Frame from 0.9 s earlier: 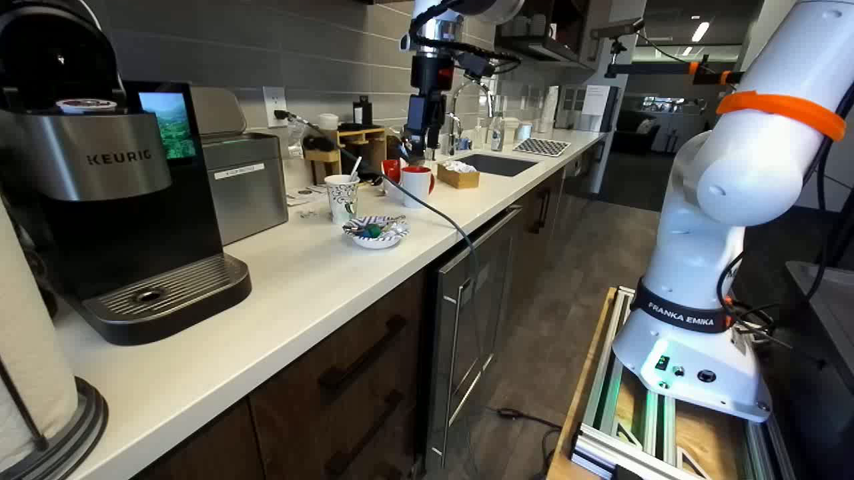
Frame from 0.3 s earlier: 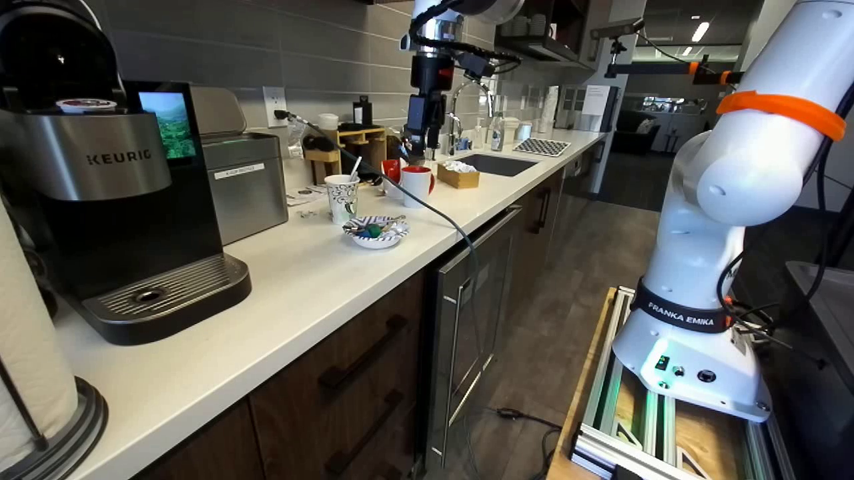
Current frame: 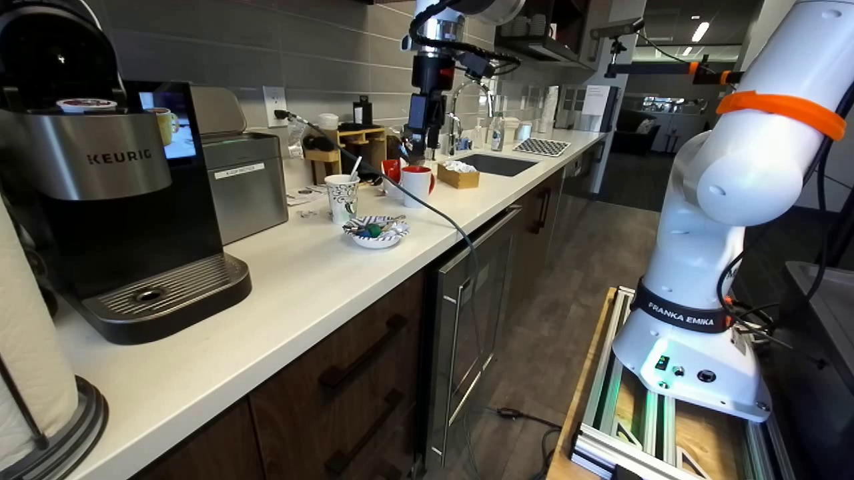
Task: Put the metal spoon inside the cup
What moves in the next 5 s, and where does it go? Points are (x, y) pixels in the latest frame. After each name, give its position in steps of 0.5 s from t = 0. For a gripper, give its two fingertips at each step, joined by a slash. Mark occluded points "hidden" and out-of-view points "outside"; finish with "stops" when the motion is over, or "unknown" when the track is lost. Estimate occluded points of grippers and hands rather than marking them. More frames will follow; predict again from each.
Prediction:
gripper: (431, 148)/(419, 155) (442, 172)/(428, 165) (438, 195)/(419, 183) (432, 201)/(412, 186) (422, 217)/(401, 199) (412, 220)/(392, 202) (412, 217)/(394, 199) (415, 206)/(394, 186) (409, 215)/(389, 198) (410, 221)/(391, 207) (403, 224)/(397, 220)

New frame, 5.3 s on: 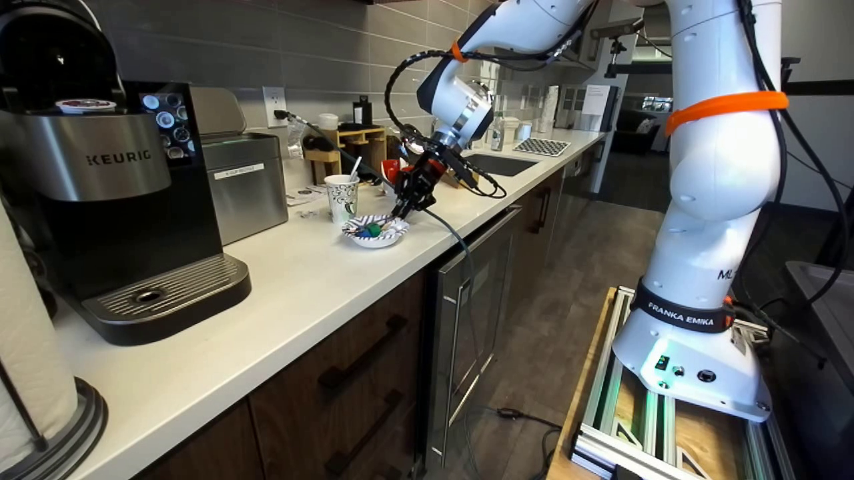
metal spoon: (374, 224) (373, 214) (379, 197) (404, 163) (437, 128) (441, 132) (439, 148) (436, 157) (430, 167) (423, 178) (422, 180)
gripper: (401, 220)/(396, 217) (396, 200)/(393, 198) (395, 176)/(394, 176) (424, 147)/(424, 146) (467, 108)/(466, 108) (460, 117)/(459, 116) (453, 136)/(452, 136) (450, 146)/(449, 146) (448, 147)/(441, 143) (458, 146)/(436, 138) (490, 154)/(464, 152)

